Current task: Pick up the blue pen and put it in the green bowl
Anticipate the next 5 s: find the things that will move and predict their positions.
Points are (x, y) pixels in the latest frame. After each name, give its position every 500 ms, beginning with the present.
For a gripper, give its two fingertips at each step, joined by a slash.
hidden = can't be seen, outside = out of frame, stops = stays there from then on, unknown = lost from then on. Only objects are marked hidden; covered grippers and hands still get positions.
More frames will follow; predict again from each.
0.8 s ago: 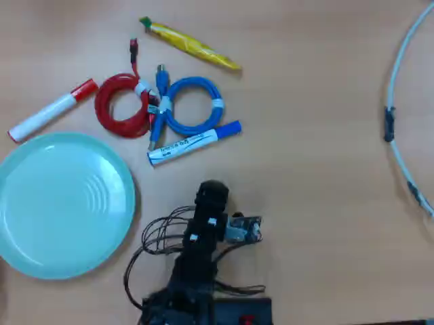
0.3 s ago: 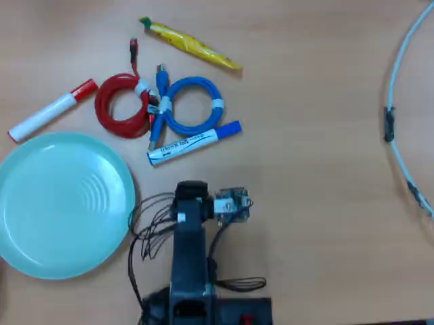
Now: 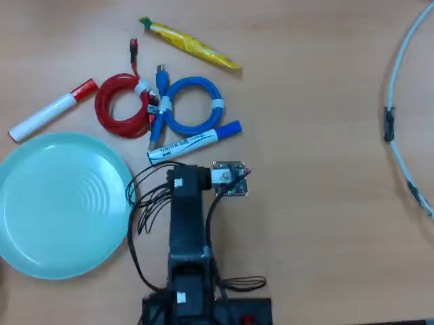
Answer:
white marker with blue cap: (195, 143) (195, 143) (195, 143) (195, 143) (195, 143) (194, 141) (193, 139) (192, 136) (192, 133) (188, 132) (169, 137)
coiled blue cable: (187, 106) (187, 106) (187, 106) (187, 106) (187, 106) (187, 103) (187, 100) (188, 97) (188, 93) stops
gripper: (186, 177)/(186, 192) (181, 161)/(187, 185) (175, 145)/(187, 167) (176, 143)/(187, 163) (174, 146)/(185, 164) (175, 145)/(184, 163) (169, 136)/(180, 154) (168, 130)/(176, 150) (176, 141)/(177, 143) (177, 145)/(177, 148) (166, 146)/(167, 148)

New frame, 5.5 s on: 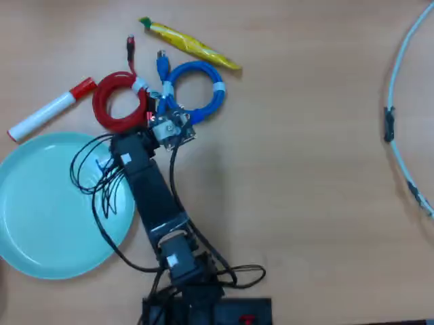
white marker with blue cap: (151, 142) (104, 160) (76, 183) (62, 189) (66, 193) (74, 193) (45, 183) (37, 180) stops
gripper: (135, 140)/(136, 143) (85, 161)/(87, 164) (45, 188)/(48, 190) (36, 193)/(39, 195) (41, 197)/(44, 199) (45, 194)/(48, 196) (39, 192)/(69, 203) (63, 195)/(79, 205) (83, 165)/(83, 165) (172, 161)/(172, 161) (194, 189)/(194, 189)

